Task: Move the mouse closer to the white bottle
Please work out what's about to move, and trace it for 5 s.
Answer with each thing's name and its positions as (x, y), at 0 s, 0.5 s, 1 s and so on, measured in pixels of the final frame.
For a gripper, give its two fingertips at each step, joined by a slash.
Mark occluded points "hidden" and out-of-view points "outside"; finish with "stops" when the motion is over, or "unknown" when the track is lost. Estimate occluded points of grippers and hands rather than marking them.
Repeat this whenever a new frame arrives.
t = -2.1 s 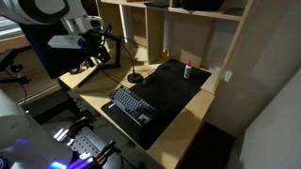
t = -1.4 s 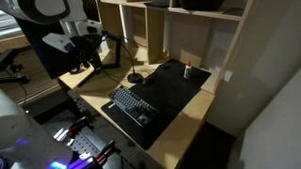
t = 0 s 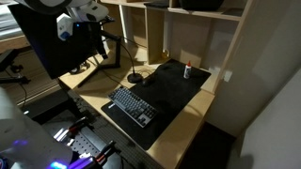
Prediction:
gripper: (107, 57)/(103, 47) (110, 65)/(107, 55) (126, 70)/(124, 63) (129, 72)/(126, 65) (148, 80)/(142, 76) (152, 77)/(145, 74) (155, 80)/(146, 76) (151, 79)/(142, 75) (152, 80)/(143, 77) (152, 83)/(144, 80) (152, 82)/(146, 79)

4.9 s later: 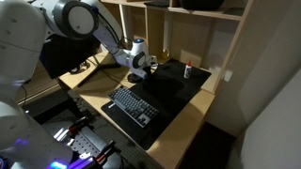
black computer mouse: (148, 82) (149, 82) (162, 68) (163, 68) (173, 62) (171, 63) (171, 65) (172, 66) (174, 67) (173, 69) (173, 71)
gripper: (152, 82)/(146, 79) (152, 82)/(147, 79) (166, 69)/(161, 65) (166, 72)/(161, 68) (176, 64)/(172, 59) (173, 67)/(170, 61) (175, 66)/(173, 60) (174, 69)/(174, 63) (175, 69)/(177, 63) (175, 71)/(177, 66) (171, 74)/(176, 69)

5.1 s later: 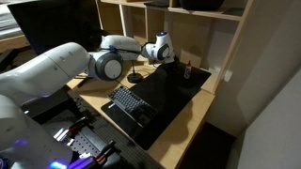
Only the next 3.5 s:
gripper: (172, 74)/(177, 69) (175, 74)/(181, 69) (174, 71)/(179, 66) (173, 73)/(179, 68) (173, 73)/(179, 68) (174, 73)/(182, 67) (172, 73)/(180, 67) (177, 79)/(182, 72)

